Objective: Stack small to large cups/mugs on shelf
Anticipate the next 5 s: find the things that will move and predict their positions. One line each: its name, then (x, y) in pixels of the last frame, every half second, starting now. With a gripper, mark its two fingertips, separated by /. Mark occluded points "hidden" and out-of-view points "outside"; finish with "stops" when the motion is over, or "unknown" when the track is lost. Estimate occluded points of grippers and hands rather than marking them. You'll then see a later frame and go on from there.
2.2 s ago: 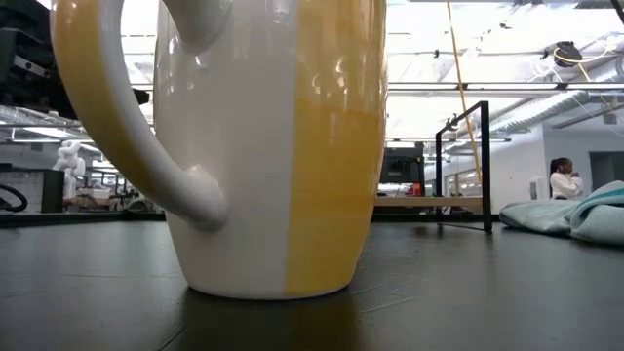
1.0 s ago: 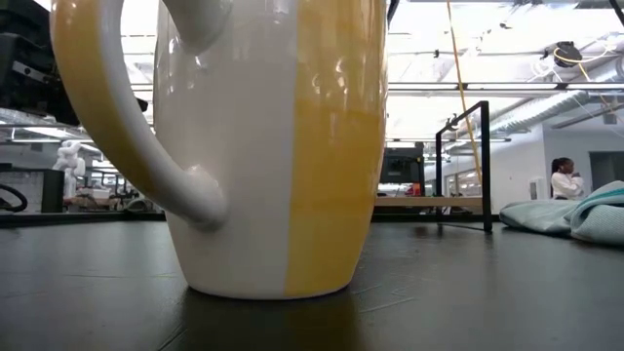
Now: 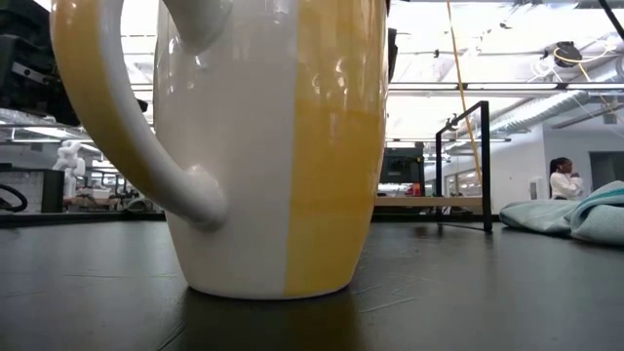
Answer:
yellow and white mug: (261, 123) (261, 123) (261, 123) (261, 123) (261, 123) (271, 117) (288, 107) (304, 98) (299, 50) (336, 18) (391, 37)
right gripper: (302, 24)/(322, 93) (302, 28)/(322, 93) (303, 35)/(322, 94) (304, 44)/(322, 96) (309, 63)/(322, 97) (315, 72)/(324, 93) (321, 70)/(328, 85) (327, 68)/(331, 78) (327, 29)/(333, 39) (360, 4)/(366, 14) (416, 19)/(422, 28)

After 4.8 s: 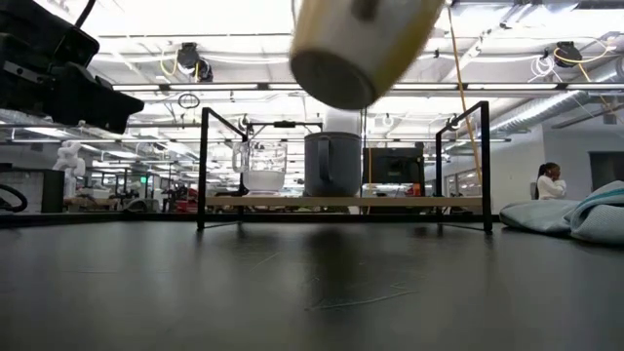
yellow and white mug: (369, 20) (425, 64) (459, 82) (455, 85) (447, 93) (443, 97) (430, 117) (422, 135) (418, 142) (412, 150) (409, 153)
left gripper: (143, 104)/(122, 132) (146, 87)/(125, 121) (148, 90)/(125, 122) (149, 95)/(124, 124) (151, 98)/(123, 125) (152, 99)/(122, 127) stops
right gripper: (392, 4)/(398, 14) (452, 42)/(458, 50) (482, 58)/(488, 66) (475, 62)/(481, 69) (461, 73)/(466, 79) (451, 79)/(455, 84) (434, 98)/(437, 102) (422, 116)/(426, 120) (417, 124)/(421, 127) (410, 131)/(414, 134) (408, 133)/(412, 136)

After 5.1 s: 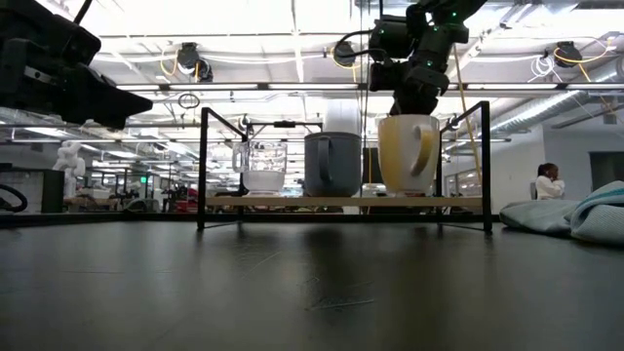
left gripper: (152, 103)/(122, 128) (152, 104)/(122, 129) (152, 106)/(122, 131) (152, 106)/(122, 131) (152, 106)/(122, 131) (152, 106)/(122, 131) (152, 106)/(122, 132) (161, 87)/(130, 113) (169, 67)/(138, 94) (175, 54)/(143, 82) (167, 67)/(134, 97)
right gripper: (408, 134)/(411, 137) (408, 137)/(411, 139) (406, 137)/(409, 139) (406, 137)/(409, 139) (405, 137)/(407, 140) (407, 133)/(398, 140) (407, 128)/(393, 137) (423, 101)/(425, 114) (439, 73)/(456, 91) (454, 53)/(484, 76) (466, 62)/(493, 93)

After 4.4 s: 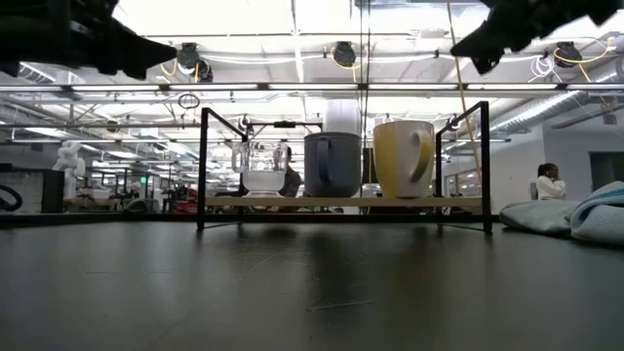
left gripper: (176, 52)/(144, 79) (168, 64)/(135, 94) (160, 77)/(126, 110) (154, 86)/(120, 120) (150, 88)/(118, 121) (147, 86)/(118, 120) (145, 84)/(118, 119) (144, 84)/(118, 118) (145, 81)/(117, 120) stops
right gripper: (451, 52)/(482, 73) (464, 60)/(491, 90) (476, 68)/(501, 106) (487, 72)/(507, 115) (497, 68)/(506, 113) (500, 62)/(505, 109) (499, 59)/(504, 106) (497, 52)/(504, 103) stops

